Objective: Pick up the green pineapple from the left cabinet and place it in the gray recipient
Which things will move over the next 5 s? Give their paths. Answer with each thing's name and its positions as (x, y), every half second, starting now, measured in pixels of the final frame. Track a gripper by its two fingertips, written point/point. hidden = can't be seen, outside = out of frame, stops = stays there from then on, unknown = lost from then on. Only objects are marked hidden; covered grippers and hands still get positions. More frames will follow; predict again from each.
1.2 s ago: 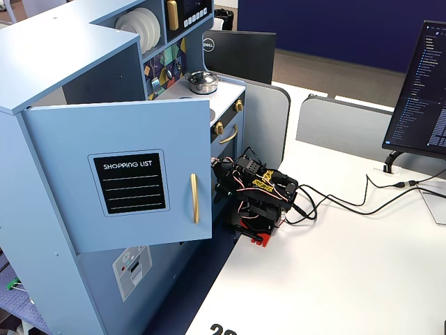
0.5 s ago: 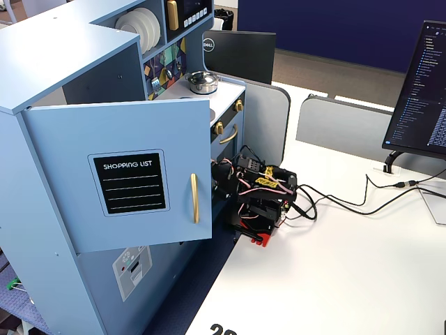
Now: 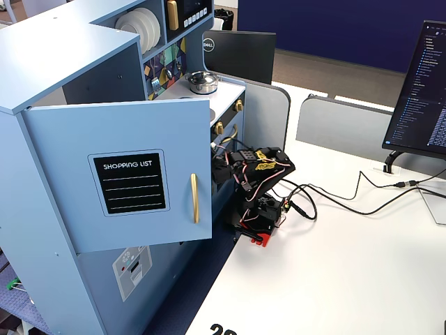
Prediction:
black robot gripper: (190, 191)/(191, 184) (173, 187)/(172, 173) (159, 184)/(158, 168) (151, 182)/(150, 168) (145, 181)/(145, 168) (139, 179)/(139, 168) (156, 158)/(157, 148) (178, 133)/(182, 122) (188, 118)/(194, 107) (179, 120)/(186, 107) (170, 121)/(179, 107)

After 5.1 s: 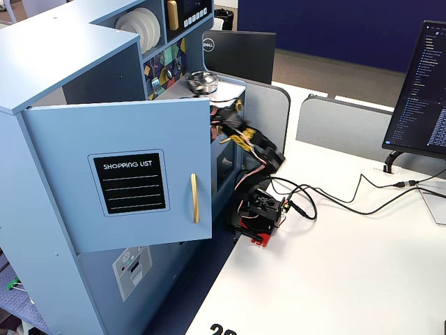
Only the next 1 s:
black robot gripper: (169, 121)/(178, 107) (197, 177)/(201, 171) (209, 202)/(212, 199)

